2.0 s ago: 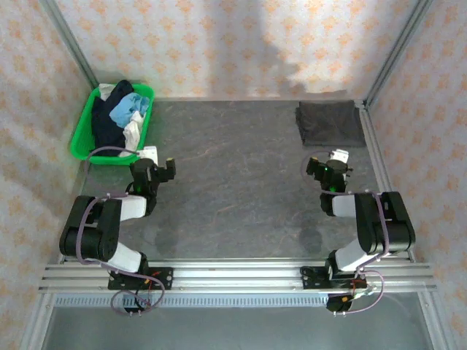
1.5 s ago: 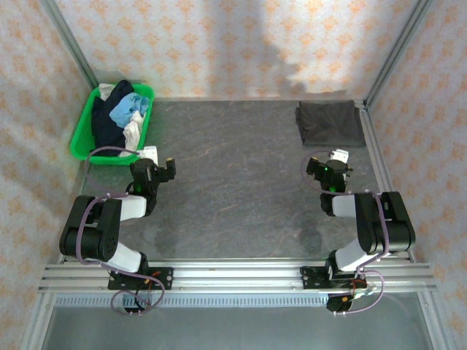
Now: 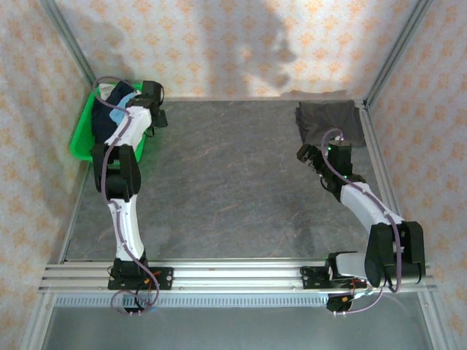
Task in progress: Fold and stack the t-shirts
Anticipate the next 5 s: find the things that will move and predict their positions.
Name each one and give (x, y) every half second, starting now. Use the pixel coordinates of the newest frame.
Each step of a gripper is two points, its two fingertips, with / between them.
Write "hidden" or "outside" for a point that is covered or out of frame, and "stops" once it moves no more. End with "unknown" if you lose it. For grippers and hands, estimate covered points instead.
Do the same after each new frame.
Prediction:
green plastic basket: (113, 124) (129, 129) (180, 135) (201, 137) (201, 137) (201, 139) (201, 137) (134, 124) (124, 126) stops
light blue t-shirt: (128, 109) (143, 113) (198, 126) (220, 131) (220, 131) (223, 133) (223, 131) (150, 113) (141, 112) (139, 112) (139, 105)
navy garment: (109, 120) (123, 123) (178, 128) (200, 130) (200, 130) (201, 131) (201, 130) (131, 117) (121, 121) stops
white garment: (130, 131) (148, 139) (189, 150) (205, 155) (205, 155) (205, 156) (204, 154) (147, 134) (141, 135) stops
robot's left gripper: (138, 125)/(157, 122) (162, 132)/(165, 132) (216, 154)/(225, 158) (168, 147)/(193, 144) (158, 170)/(176, 162) (187, 152)/(208, 157) (204, 160)/(214, 166) (157, 139)/(162, 140) (144, 134)/(160, 134) (128, 111)/(140, 107) (134, 107)/(134, 107)
robot's right gripper: (303, 151)/(323, 164) (303, 153)/(322, 165) (299, 146)/(318, 158) (251, 128)/(270, 132) (245, 128)/(262, 131) (256, 132)/(276, 137) (273, 137)/(294, 145) (273, 135)/(294, 143) (274, 135)/(294, 143) (265, 139)/(283, 144) (267, 137)/(282, 141)

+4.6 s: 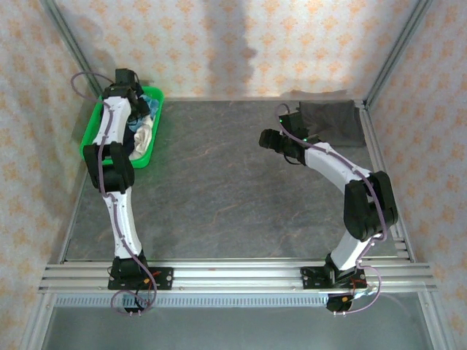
light blue t-shirt: (139, 112) (138, 103) (137, 95) (193, 128) (263, 171) (263, 171) (259, 171) (228, 169) (214, 168) (219, 160) (226, 145)
robot's left gripper: (135, 116)/(142, 113) (127, 97)/(127, 97) (106, 45)/(106, 45) (198, 51)/(198, 51) (173, 126)/(192, 124) (234, 142)/(248, 148) (231, 156)/(231, 156) (192, 144)/(196, 143) (192, 151)/(212, 154) (229, 159)/(233, 160) (174, 100)/(174, 100)
robot's right gripper: (265, 139)/(282, 144) (267, 137)/(282, 141) (267, 134)/(281, 138) (264, 121)/(282, 126) (269, 143)/(289, 149) (269, 158)/(285, 162) (272, 164)/(275, 164) (269, 143)/(275, 145) (245, 182)/(256, 182) (264, 179)/(264, 179) (299, 114)/(299, 114)

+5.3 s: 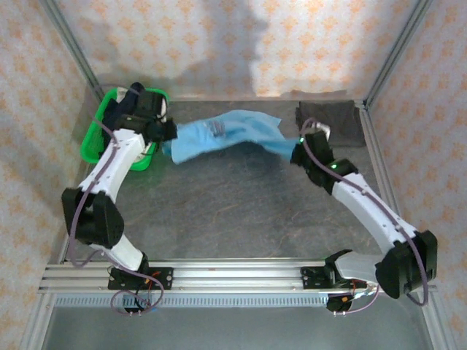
light blue t-shirt: (230, 136) (241, 149) (241, 149) (241, 149) (241, 149) (241, 149) (244, 152) (242, 155) (242, 155) (239, 158) (236, 161)
robot's left gripper: (167, 131)/(170, 131) (174, 161)/(187, 160) (189, 151)/(197, 151) (193, 157)/(193, 157) (188, 162)/(199, 162) (205, 151)/(206, 151) (206, 156)/(206, 156) (186, 185)/(204, 185) (190, 181)/(196, 180) (189, 184)/(189, 184) (168, 200)/(189, 198)
robot's right gripper: (302, 149)/(304, 150) (299, 172)/(311, 176) (297, 175)/(312, 182) (296, 175)/(311, 182) (295, 175)/(310, 182) (295, 175)/(309, 182) (295, 176)/(310, 182) (299, 178)/(314, 185) (298, 180)/(313, 186) (299, 175)/(314, 182) (302, 179)/(316, 186)

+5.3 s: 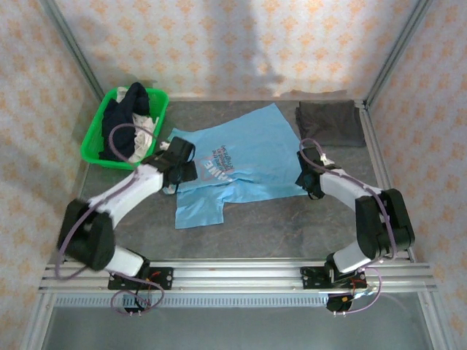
light blue t-shirt: (233, 163) (236, 161) (241, 157) (241, 157) (240, 156) (239, 157) (236, 159) (233, 161) (233, 141) (232, 121) (232, 111)
robot's left gripper: (171, 176)/(189, 172) (194, 145)/(207, 143) (198, 138)/(216, 140) (168, 189)/(191, 189) (180, 203)/(186, 202) (175, 193)/(175, 193) (170, 197)/(170, 197) (169, 197)/(169, 197) (157, 173)/(157, 173) (152, 118)/(152, 118) (150, 61)/(150, 61)
robot's right gripper: (306, 181)/(318, 188) (308, 185)/(318, 191) (313, 184)/(325, 192) (317, 181)/(331, 191) (312, 184)/(323, 191) (315, 184)/(329, 195) (311, 190)/(322, 199) (305, 195)/(312, 201) (316, 170)/(316, 170) (307, 121)/(307, 121) (312, 52)/(312, 52)

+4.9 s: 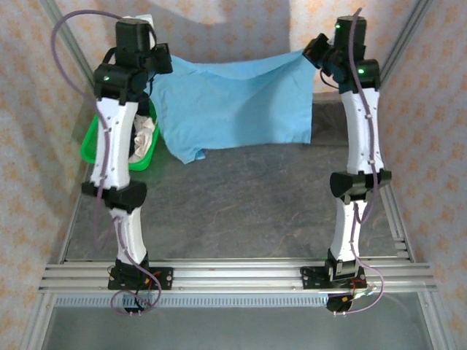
light blue t-shirt: (232, 104) (230, 139) (237, 183) (237, 184) (237, 184) (233, 184) (232, 184) (232, 184) (232, 184) (232, 184) (232, 177)
robot's left gripper: (157, 53)/(157, 53) (168, 152)/(169, 152) (165, 208)/(174, 206) (180, 175)/(193, 173) (182, 165)/(191, 163) (178, 165)/(186, 164) (174, 161)/(187, 159) (153, 209)/(167, 203) (158, 224)/(169, 219) (163, 216)/(163, 216) (158, 192)/(158, 192)
robot's right gripper: (308, 49)/(308, 49) (311, 151)/(311, 151) (316, 191)/(323, 197) (307, 150)/(316, 156) (314, 127)/(321, 132) (322, 128)/(329, 133) (302, 146)/(315, 153) (311, 206)/(324, 214) (297, 207)/(309, 213) (303, 209)/(304, 209) (312, 193)/(312, 193)

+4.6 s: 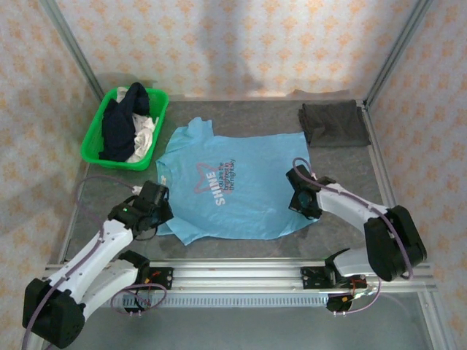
light blue t-shirt: (232, 184) (233, 175) (233, 171) (233, 170) (233, 169) (233, 169) (234, 169) (231, 172) stops
robot's left gripper: (163, 212)/(163, 212) (161, 186)/(161, 186) (170, 166)/(170, 166) (164, 165)/(164, 165) (164, 166)/(166, 166) (157, 168)/(172, 165) (163, 204)/(170, 203) (149, 205)/(158, 201) (180, 192)/(190, 190) (188, 190)/(194, 188) (185, 194)/(193, 192)
robot's right gripper: (304, 209)/(304, 209) (314, 189)/(314, 189) (316, 183)/(316, 183) (314, 176)/(314, 176) (310, 172)/(310, 172) (295, 171)/(307, 175) (297, 193)/(307, 197) (298, 196)/(308, 201) (295, 188)/(305, 192) stops

